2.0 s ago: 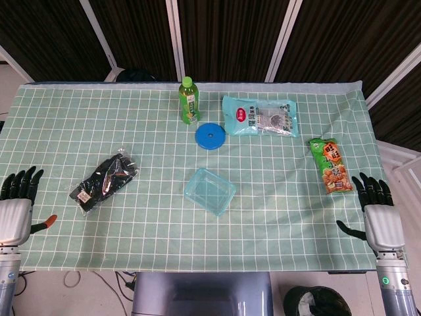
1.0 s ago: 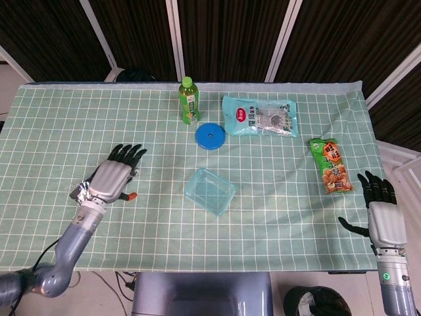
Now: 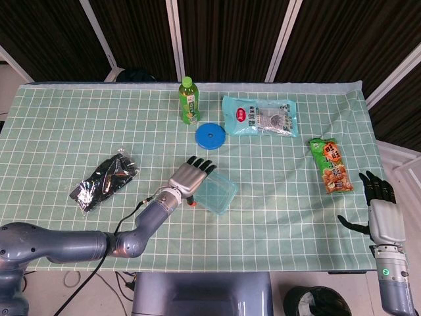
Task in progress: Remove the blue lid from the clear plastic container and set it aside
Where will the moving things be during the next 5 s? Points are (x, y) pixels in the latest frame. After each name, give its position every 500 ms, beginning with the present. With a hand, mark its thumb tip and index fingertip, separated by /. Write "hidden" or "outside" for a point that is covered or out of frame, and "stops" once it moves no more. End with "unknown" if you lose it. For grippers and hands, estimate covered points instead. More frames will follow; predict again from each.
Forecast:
translucent blue lid: (212, 191) (219, 192) (226, 198) (231, 201) (232, 203) (233, 206) (235, 208) (239, 209) (242, 210) stops
clear plastic container: (212, 192) (219, 193) (226, 199) (231, 202) (232, 204) (233, 207) (235, 209) (239, 210) stops
left robot hand: (195, 204)/(216, 167) (202, 204)/(223, 170) (207, 209)/(232, 175) (211, 211)/(238, 179) (213, 213)/(239, 181) (213, 215)/(239, 184) (216, 218)/(241, 186) (221, 218)/(245, 186) stops
right robot hand: (338, 216)/(359, 173) (336, 216)/(358, 173) (318, 213)/(336, 168) (276, 214)/(286, 167) (259, 225)/(267, 179) (257, 233)/(264, 188) (251, 238)/(258, 192) (246, 239)/(253, 193) (245, 237)/(254, 192) stops

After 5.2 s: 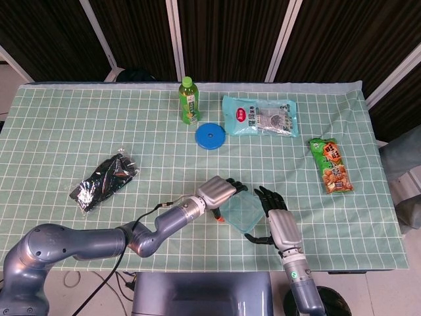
translucent blue lid: (242, 211) (242, 211) (243, 210) (244, 210) (243, 209) (241, 204) (249, 199) (258, 197) (264, 191) (281, 192) (291, 198)
clear plastic container: (241, 212) (241, 212) (243, 214) (244, 215) (243, 213) (242, 211) (240, 208) (232, 200) (221, 198) stops
left robot hand: (223, 221)/(247, 189) (223, 221)/(247, 189) (224, 222)/(249, 191) (225, 224)/(250, 193) (223, 222)/(251, 190) (222, 219)/(251, 186) (220, 216)/(249, 183) (212, 209)/(240, 174) (197, 201)/(224, 163) (173, 194)/(194, 152) (127, 198)/(139, 152)
right robot hand: (245, 234)/(255, 190) (243, 232)/(256, 187) (246, 228)/(258, 181) (250, 223)/(262, 176) (251, 218)/(262, 185) (250, 215)/(257, 202) (253, 210)/(259, 208) (257, 207)/(264, 212) (262, 199)/(269, 205) (290, 190)/(296, 182) (323, 192)/(339, 165)

